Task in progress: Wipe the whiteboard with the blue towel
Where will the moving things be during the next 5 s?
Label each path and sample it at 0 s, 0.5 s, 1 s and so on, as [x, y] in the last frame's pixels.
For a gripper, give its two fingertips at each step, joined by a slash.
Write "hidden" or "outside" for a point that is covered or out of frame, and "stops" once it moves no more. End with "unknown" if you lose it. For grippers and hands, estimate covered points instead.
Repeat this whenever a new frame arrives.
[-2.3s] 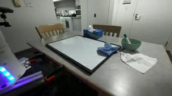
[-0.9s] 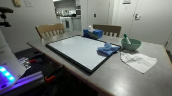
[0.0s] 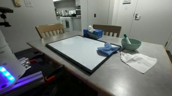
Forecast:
gripper: outside outside [109, 4]/[97, 6] [108, 6]/[96, 7] [109, 22]/[98, 21] [114, 33]/[102, 31] [116, 35]/[104, 34] [113, 37]/[102, 37] [108, 43]/[97, 42] [109, 47]/[99, 43] [111, 47]/[101, 44]

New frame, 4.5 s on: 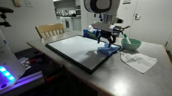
blue towel: [108, 49] [108, 49] [108, 49] [108, 49] [108, 48] [108, 47] [109, 46] [108, 45] [104, 44] [103, 44] [101, 43]
gripper: [109, 47]/[99, 44] [111, 47]/[101, 44] [112, 48]/[102, 45] [112, 51]/[102, 49] [110, 50]/[104, 48] [109, 48]/[107, 48] [111, 48]/[109, 48] [108, 47]/[107, 47] [104, 46]/[102, 45] [103, 46]/[102, 45] [102, 45]/[100, 44]

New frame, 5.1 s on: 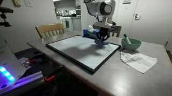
blue towel: [101, 43] [97, 41] [94, 41] [93, 41] [90, 40] [86, 39] [83, 38] [82, 38] [81, 38] [79, 37] [77, 36]
gripper: [101, 44]/[100, 44] [97, 43]/[96, 43] [94, 42]/[93, 42] [94, 42]/[93, 42] [91, 41]/[89, 40] [87, 40]/[86, 40] [83, 39]/[82, 39] [83, 39]/[81, 38] [82, 38]/[81, 38] [80, 38]/[79, 37] [78, 37]/[77, 37]

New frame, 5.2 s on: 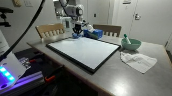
blue towel: [77, 36] [77, 35] [75, 35] [73, 35] [73, 35] [70, 36] [68, 36] [66, 37] [66, 37] stops
gripper: [77, 37]/[76, 36] [77, 36]/[76, 36] [76, 36]/[75, 36] [74, 36]/[73, 36] [74, 36]/[73, 36] [71, 37]/[70, 37] [68, 38]/[67, 38] stops

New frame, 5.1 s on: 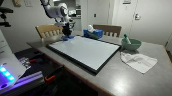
blue towel: [67, 38] [69, 39] [71, 39] [72, 39] [74, 39] [75, 40] [76, 40] [78, 41] [83, 43] [84, 43] [85, 44]
gripper: [69, 38]/[68, 38] [72, 39]/[71, 39] [73, 39]/[72, 39] [74, 39]/[73, 39] [74, 40]/[73, 39] [76, 40]/[75, 40] [77, 40]/[76, 40] [80, 42]/[79, 42] [84, 43]/[83, 43] [85, 43]/[84, 43] [86, 44]/[85, 44]

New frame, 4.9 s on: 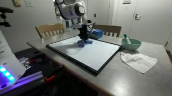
blue towel: [84, 43] [88, 45] [91, 46] [95, 47] [97, 48] [101, 49] [103, 50] [104, 50] [106, 52] [109, 54] [110, 55]
gripper: [86, 43]/[84, 43] [89, 45]/[88, 45] [92, 46]/[91, 46] [96, 48]/[95, 48] [97, 48]/[96, 48] [102, 50]/[100, 50] [104, 51]/[102, 51] [104, 51]/[103, 51] [107, 52]/[105, 51] [111, 56]/[109, 56] [111, 57]/[109, 56]

